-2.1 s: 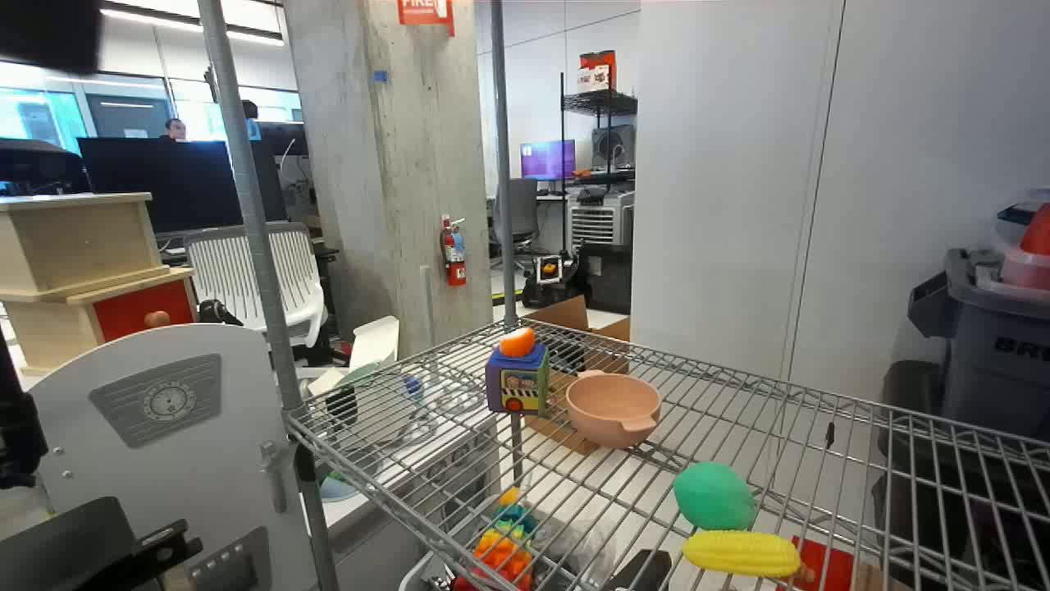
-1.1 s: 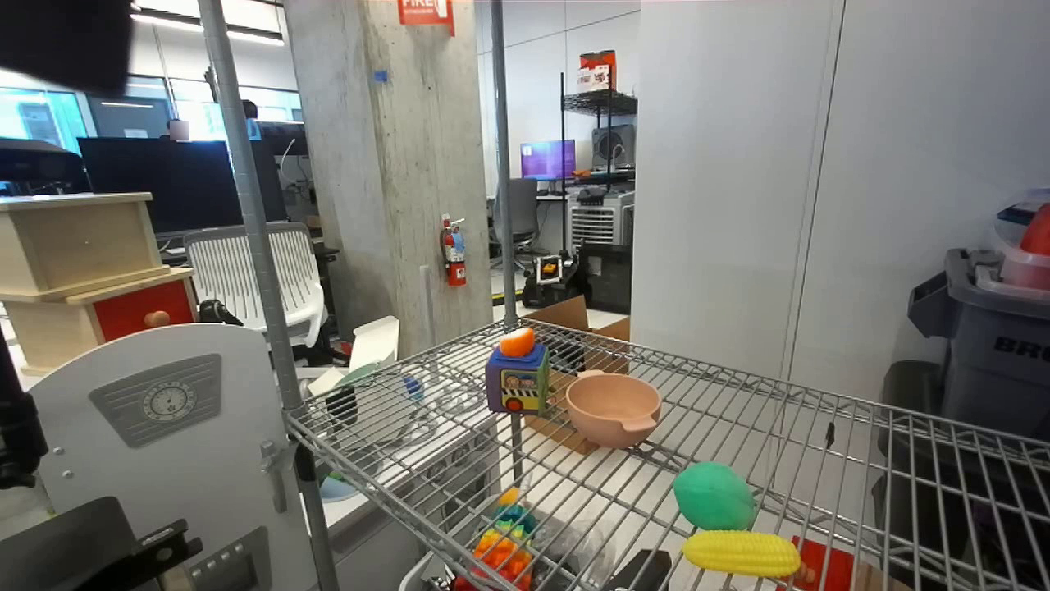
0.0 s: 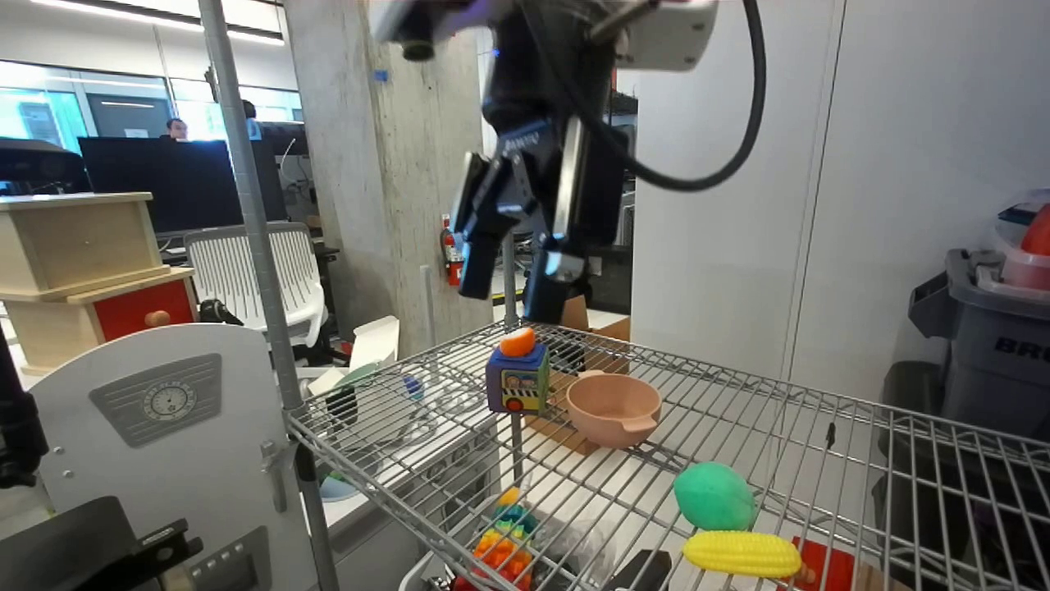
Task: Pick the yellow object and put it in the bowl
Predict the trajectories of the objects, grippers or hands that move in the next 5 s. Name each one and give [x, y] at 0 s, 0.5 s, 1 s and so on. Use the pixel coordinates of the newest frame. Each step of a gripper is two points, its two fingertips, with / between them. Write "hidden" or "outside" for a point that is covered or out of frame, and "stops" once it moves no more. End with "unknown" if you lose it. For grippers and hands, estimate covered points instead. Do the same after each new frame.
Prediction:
yellow toy corn cob: [742, 553] [742, 553] [742, 553] [742, 553] [742, 553] [745, 557] [746, 558] [746, 558] [746, 556] [743, 550] [719, 499]
gripper: [542, 319]/[476, 298] [698, 447]/[633, 397] [814, 526]/[745, 456] [773, 569]/[731, 506] [773, 574]/[735, 517] outside/[772, 548] outside/[765, 542] [776, 587]/[744, 534] outside/[746, 554] [764, 578]/[757, 559] [748, 578]/[740, 560]

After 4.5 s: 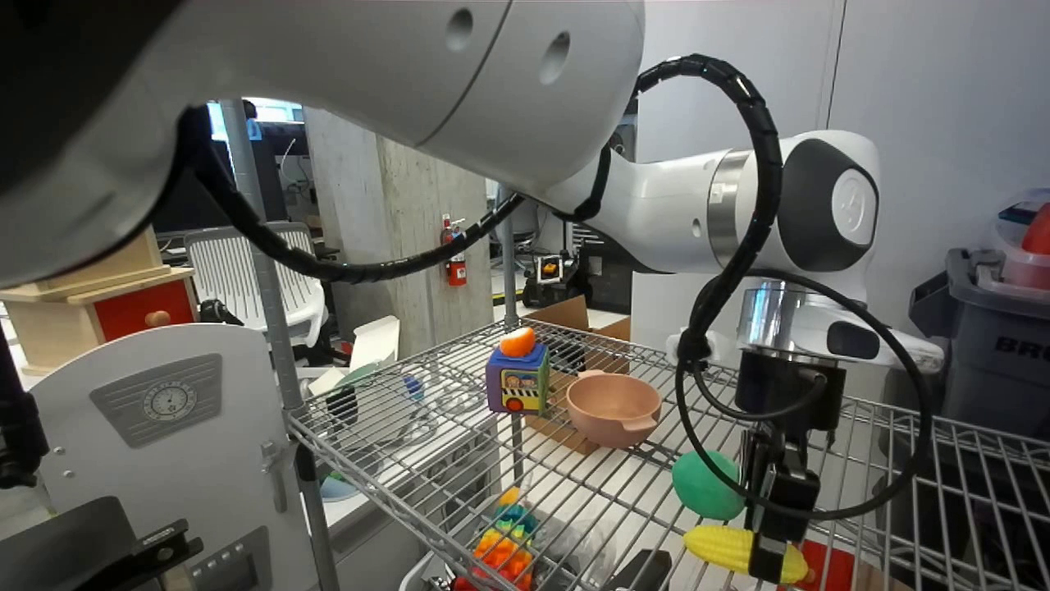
yellow toy corn cob: [745, 553] [721, 503] [697, 452] [631, 385] [557, 350] [565, 345] [582, 353] [598, 360] [613, 362] [628, 361] [642, 360]
gripper: [764, 579]/[756, 559] [751, 580]/[743, 562] [730, 498]/[719, 484] [648, 397]/[641, 391] [567, 358]/[562, 355] [580, 354]/[576, 350] [598, 356]/[594, 351] [606, 367]/[605, 362] [629, 375]/[634, 371] [645, 371]/[654, 366] [648, 374]/[661, 369]

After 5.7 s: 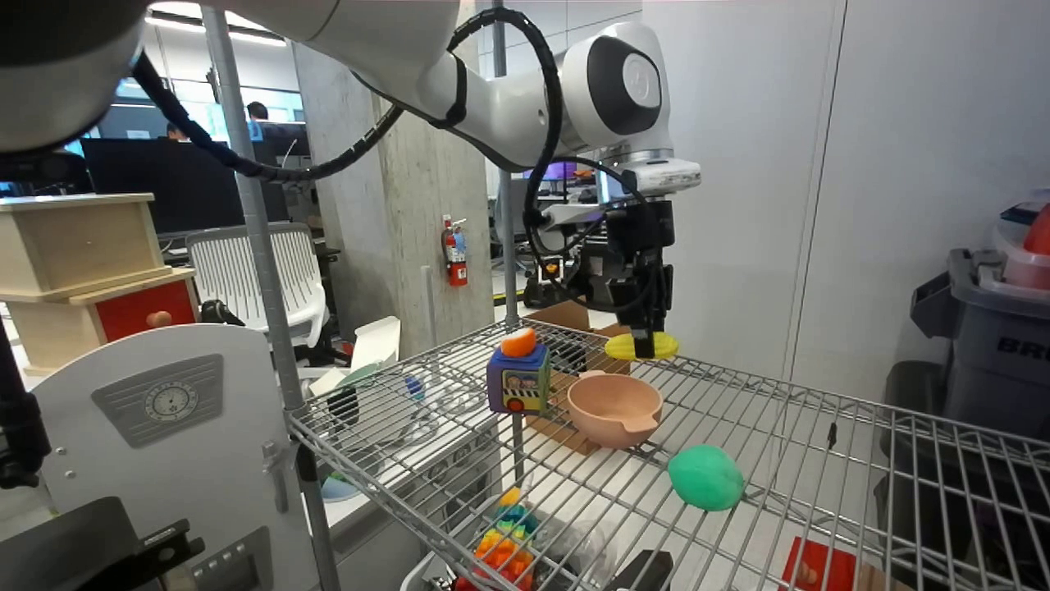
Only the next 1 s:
yellow toy corn cob: [641, 346] [624, 388] [614, 414]
gripper: [647, 356]/[656, 349] [629, 352]/[648, 336] [602, 352]/[621, 336]

